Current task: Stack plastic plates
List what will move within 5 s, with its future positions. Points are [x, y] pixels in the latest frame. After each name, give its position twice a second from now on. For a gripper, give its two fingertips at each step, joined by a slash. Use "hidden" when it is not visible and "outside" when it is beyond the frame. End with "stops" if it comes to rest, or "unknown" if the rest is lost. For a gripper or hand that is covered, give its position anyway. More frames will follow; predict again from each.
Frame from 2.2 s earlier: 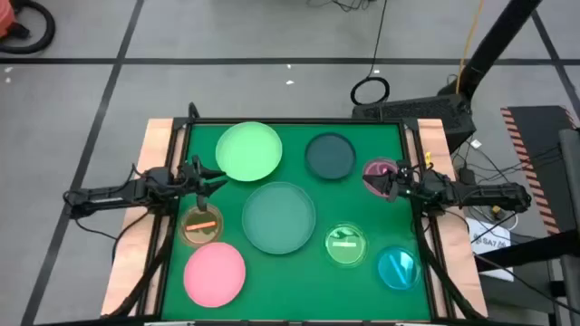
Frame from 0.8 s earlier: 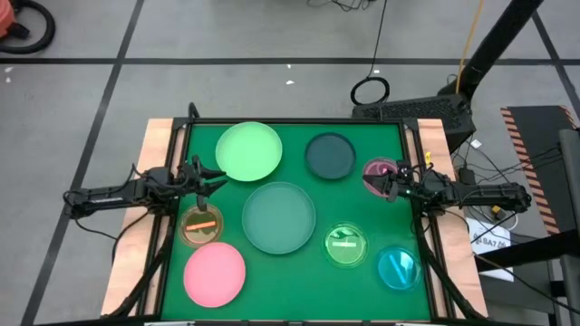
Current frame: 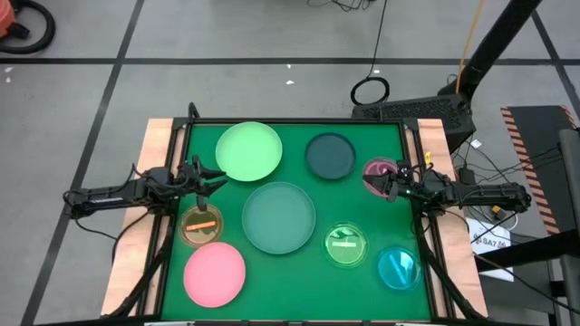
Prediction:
robot's left gripper: [226, 174]/[227, 182] [226, 174]/[227, 182] [226, 174]/[227, 182] [225, 173]/[227, 180] [213, 160]/[212, 166] [214, 161]/[213, 167] [215, 161]/[214, 167] [216, 162]/[215, 168] [215, 158]/[215, 164] stops
robot's right gripper: [362, 179]/[362, 178] [362, 179]/[362, 178] [362, 179]/[362, 178] [363, 178]/[363, 178] [363, 177]/[363, 177] [375, 176]/[375, 175] [375, 186]/[374, 185] [374, 198]/[373, 199] [369, 173]/[368, 174] [378, 149]/[378, 149] [357, 152]/[358, 152]

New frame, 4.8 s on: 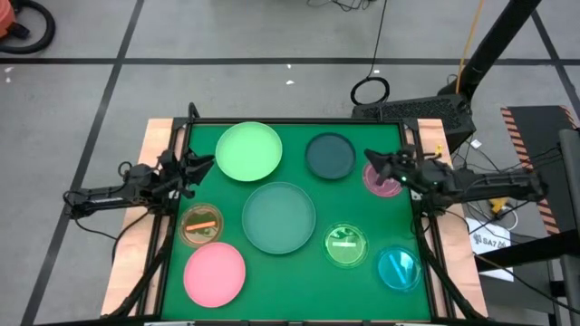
robot's left gripper: [214, 157]/[213, 163] [216, 159]/[215, 164] [214, 157]/[213, 163] [207, 150]/[207, 156] [197, 142]/[199, 149] [198, 142]/[200, 150] stops
robot's right gripper: [364, 151]/[364, 150] [350, 153]/[351, 152] [341, 158]/[341, 157] [337, 160]/[338, 159] [310, 163]/[311, 161] [287, 165]/[287, 164] [274, 156]/[274, 155] [256, 159]/[257, 158] [286, 175]/[287, 173] [287, 183]/[289, 174] [285, 187]/[288, 179]

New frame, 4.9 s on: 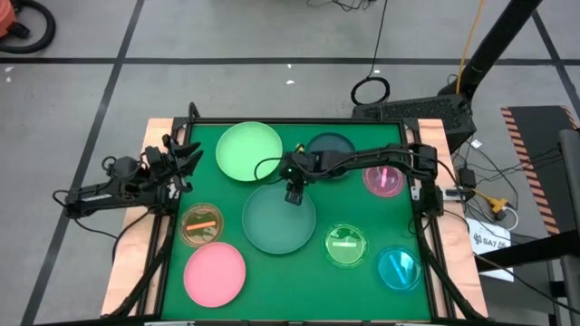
large teal plate: [279, 217] [278, 218] [277, 218] [275, 214] [263, 180] [254, 155] [252, 149] [250, 144] [249, 149] stops
robot's left gripper: [200, 144]/[203, 151] [200, 144]/[203, 151] [200, 144]/[202, 151] [200, 144]/[203, 151] [200, 143]/[202, 151] [199, 143]/[202, 150] [200, 143]/[202, 151] [200, 143]/[203, 151] [201, 144]/[203, 151] [210, 160]/[209, 168] [224, 165]/[223, 172]
robot's right gripper: [285, 186]/[288, 178] [286, 187]/[288, 181] [286, 185]/[286, 184] [285, 186]/[285, 186] [278, 144]/[278, 144] [269, 117]/[269, 117] [270, 119]/[270, 119] [272, 120]/[274, 119] [276, 125]/[281, 120] [292, 161]/[294, 155] [306, 206]/[306, 199]

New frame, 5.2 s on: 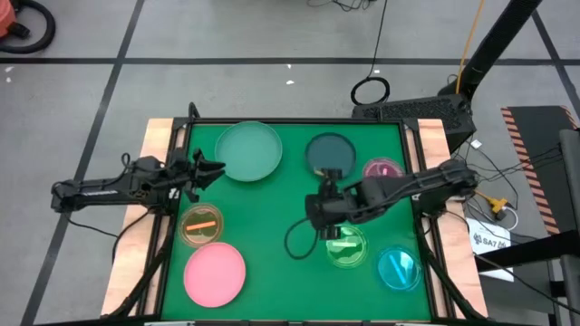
small dark blue plate: [330, 156] [330, 156] [330, 156] [330, 156] [328, 153] [323, 149] [318, 144] [302, 140] [275, 142] [264, 144] [262, 145]
robot's left gripper: [225, 165]/[225, 172] [224, 158]/[224, 164] [210, 136]/[214, 143] [205, 131]/[209, 138] [205, 132]/[210, 139] [207, 133]/[212, 140] stops
robot's right gripper: [316, 203]/[316, 195] [321, 173]/[324, 167] [310, 163]/[313, 158] [315, 178]/[318, 169] [318, 177]/[321, 169] [319, 174]/[320, 173] [318, 167]/[318, 167] [297, 152]/[297, 152] [279, 164]/[279, 163] [266, 169]/[266, 168] [267, 167]/[267, 166]

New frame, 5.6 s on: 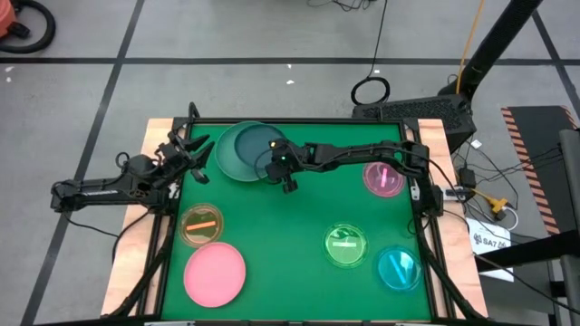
robot's left gripper: [210, 136]/[214, 142] [210, 136]/[215, 143] [210, 136]/[215, 143] [210, 136]/[215, 143] [212, 138]/[216, 144] [228, 161]/[230, 167] [240, 189]/[240, 195] [233, 226]/[232, 232] [224, 242]/[224, 249] [224, 250]/[224, 258] [224, 251]/[225, 258]
robot's right gripper: [267, 167]/[267, 166] [267, 167]/[267, 166] [267, 168]/[266, 165] [264, 168]/[264, 160] [268, 165]/[268, 153] [290, 170]/[290, 162] [297, 174]/[296, 168] [312, 158]/[313, 152] [329, 160]/[329, 154] [337, 167]/[337, 161] [337, 170]/[337, 164]

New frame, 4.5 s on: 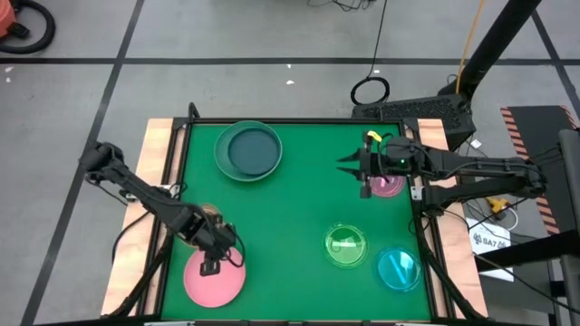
opaque pink plate: [215, 274] [215, 274] [215, 274] [215, 274] [215, 275] [217, 276] [229, 278] [238, 255] [252, 207] [253, 170] [254, 140]
robot's left gripper: [224, 250]/[224, 258] [224, 251]/[225, 258] [227, 239]/[227, 256] [229, 239]/[227, 256] [234, 244]/[232, 256] [234, 249]/[233, 252] [235, 250]/[235, 250] [242, 229]/[242, 229] [242, 171]/[242, 172] [233, 124]/[233, 124] [235, 124]/[235, 125]

